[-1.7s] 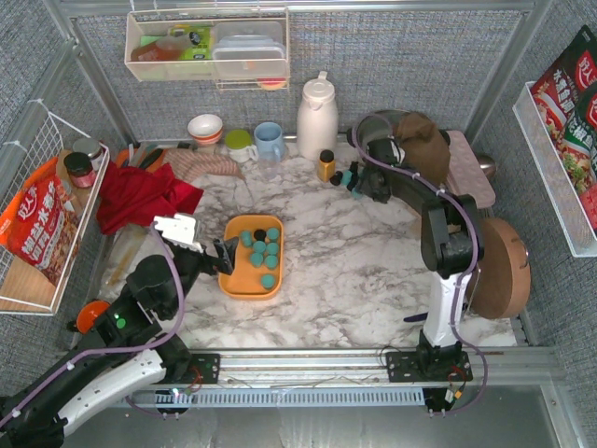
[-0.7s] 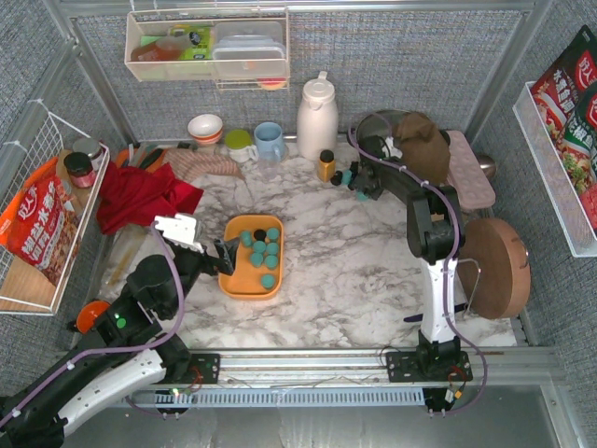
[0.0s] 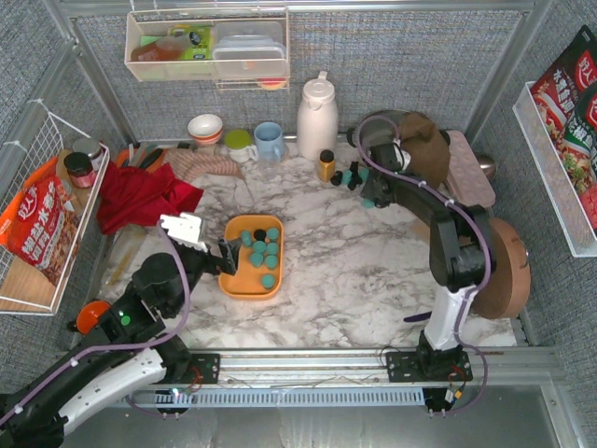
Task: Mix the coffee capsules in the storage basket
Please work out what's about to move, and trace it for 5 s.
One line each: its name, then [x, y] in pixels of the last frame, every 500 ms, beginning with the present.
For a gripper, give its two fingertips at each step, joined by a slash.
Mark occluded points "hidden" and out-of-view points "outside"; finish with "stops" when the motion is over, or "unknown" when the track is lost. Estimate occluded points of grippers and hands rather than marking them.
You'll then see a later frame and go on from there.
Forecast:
teal coffee capsule: [368, 202] hidden hidden [303, 232] [299, 235] [289, 239] hidden hidden hidden hidden hidden
robot's left gripper: [207, 228]/[242, 237] [237, 233]/[267, 248] [278, 228]/[301, 255] [293, 222]/[313, 250] [297, 224]/[312, 246] [289, 228]/[301, 243] [259, 231]/[275, 237] [247, 259]/[263, 260] [246, 267]/[265, 267] [243, 256]/[266, 256] [234, 250]/[257, 251]
robot's right gripper: [365, 195]/[373, 199] [338, 207]/[346, 206] [310, 223]/[317, 220] [298, 231]/[303, 227] [293, 235]/[297, 231] [293, 236]/[302, 227] [327, 211]/[350, 203] [342, 185]/[361, 182] [346, 180]/[361, 183] [353, 182]/[364, 184] [356, 183]/[364, 185]

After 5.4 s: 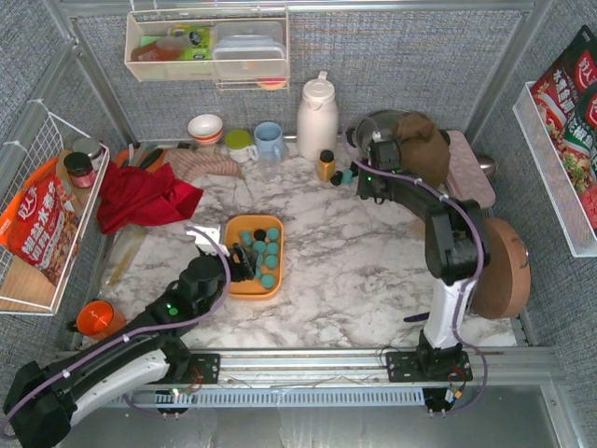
black coffee capsule: [363, 195] [338, 219] [313, 242] [309, 245] [308, 245] [307, 245] hidden hidden hidden hidden hidden
robot's left gripper: [234, 249]/[258, 250] [259, 226]/[282, 229] [286, 235]/[305, 242] [299, 239]/[314, 244] [303, 242]/[315, 245] [287, 238]/[297, 239] [231, 253]/[243, 252] [228, 248]/[242, 246] [228, 245]/[247, 243] [226, 230]/[246, 228] [230, 231]/[249, 230]
robot's right gripper: [358, 189]/[367, 190] [323, 230]/[328, 223] [308, 248]/[310, 237] [305, 252]/[305, 241] [305, 251]/[306, 239] [305, 257]/[309, 227] [312, 201]/[334, 178] [346, 172]/[368, 177] [344, 172]/[359, 177] [344, 172]/[354, 174] [351, 174]/[355, 175]

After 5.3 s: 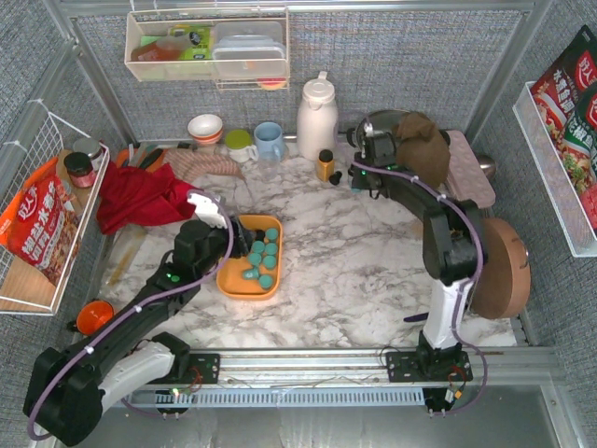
teal coffee capsule: [356, 187] [337, 212] [323, 225] [318, 225] hidden hidden hidden hidden hidden hidden hidden
teal coffee capsule: hidden hidden hidden hidden hidden hidden hidden hidden hidden [359, 173] [351, 184]
robot's left gripper: [237, 231]/[256, 232] [271, 216]/[290, 232] [308, 209]/[324, 231] [320, 213]/[330, 229] [299, 221]/[308, 231] [266, 248]/[279, 251] [256, 256]/[269, 258] [246, 256]/[269, 258] [242, 250]/[266, 251] [244, 250]/[268, 251] [244, 244]/[268, 246]
robot's right gripper: [354, 181]/[361, 181] [333, 204]/[340, 203] [323, 220]/[330, 218] [319, 222]/[325, 220] [319, 208]/[340, 202] [340, 161]/[357, 160] [357, 169]/[371, 170] [358, 173]/[372, 175] [356, 170]/[371, 171] [357, 161]/[365, 161] [359, 160]/[366, 159]

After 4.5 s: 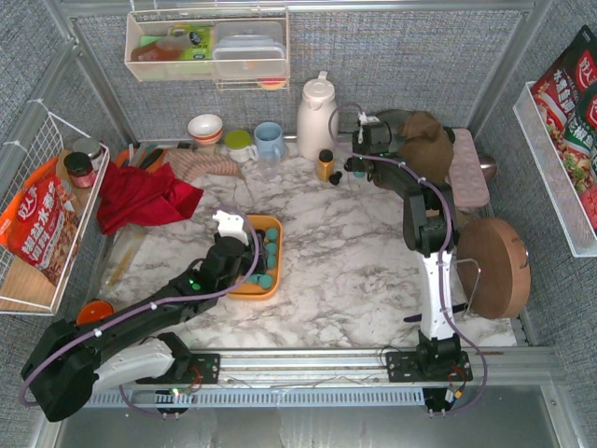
teal coffee capsule: [359, 173] [350, 185] [342, 197] [332, 216] [326, 230] [325, 232] [324, 236] [342, 271] [348, 281] hidden hidden
robot's left gripper: [244, 250]/[268, 251] [245, 243]/[269, 245] [268, 217]/[294, 234] [302, 208]/[322, 233] [318, 211]/[334, 240] [324, 218]/[336, 240] [329, 223]/[340, 244] [329, 226]/[338, 243] [309, 231]/[324, 244] [268, 232]/[287, 240] [244, 238]/[265, 244]
robot's right gripper: [357, 161]/[365, 161] [359, 160]/[365, 159] [343, 184]/[351, 182] [329, 215]/[336, 212] [321, 219]/[325, 217] [319, 221]/[323, 219] [317, 219]/[321, 218] [316, 219]/[321, 217] [350, 225]/[371, 216] [341, 282]/[352, 262] [342, 293]/[347, 279]

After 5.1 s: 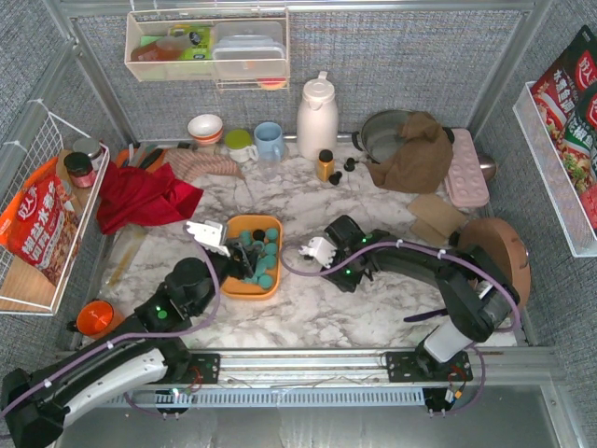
teal coffee capsule: [259, 268] hidden [259, 268] [254, 274] [251, 277] stops
teal coffee capsule: hidden [291, 264] [293, 265] [293, 265] [293, 265] hidden [293, 264] [293, 264] [281, 251] [269, 250] [267, 251]
robot's left gripper: [240, 238]/[261, 244] [247, 244]/[270, 253] [213, 241]/[237, 240] [204, 247]/[229, 244] [205, 247]/[230, 245] [207, 248]/[231, 246] [208, 248]/[232, 247] [208, 248]/[232, 247] [207, 248]/[231, 246] [197, 243]/[222, 241] [177, 239]/[212, 239]
robot's right gripper: [341, 288]/[344, 278] [321, 253]/[325, 246] [264, 245]/[268, 238] [266, 242]/[283, 228] [289, 251]/[305, 243] [286, 264]/[303, 253] [292, 262]/[299, 257] [296, 259]/[297, 258] [290, 246]/[290, 246] [265, 251]/[272, 244] [309, 193]/[321, 186]

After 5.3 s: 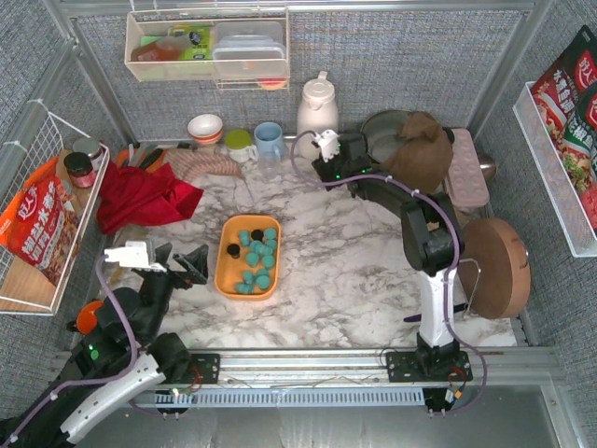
black coffee capsule: hidden [336, 178] [336, 182] [335, 190] [330, 200] [297, 226] [262, 254] [254, 265] stops
robot's right gripper: [322, 176]/[336, 166] [329, 178]/[340, 161] [330, 187]/[338, 171] [332, 195]/[334, 183] [330, 202]/[333, 188] [265, 254]/[265, 237] [253, 255]/[255, 229] [292, 184]/[313, 160] [339, 156]/[362, 147] [340, 154]/[359, 162] [344, 154]/[358, 161]

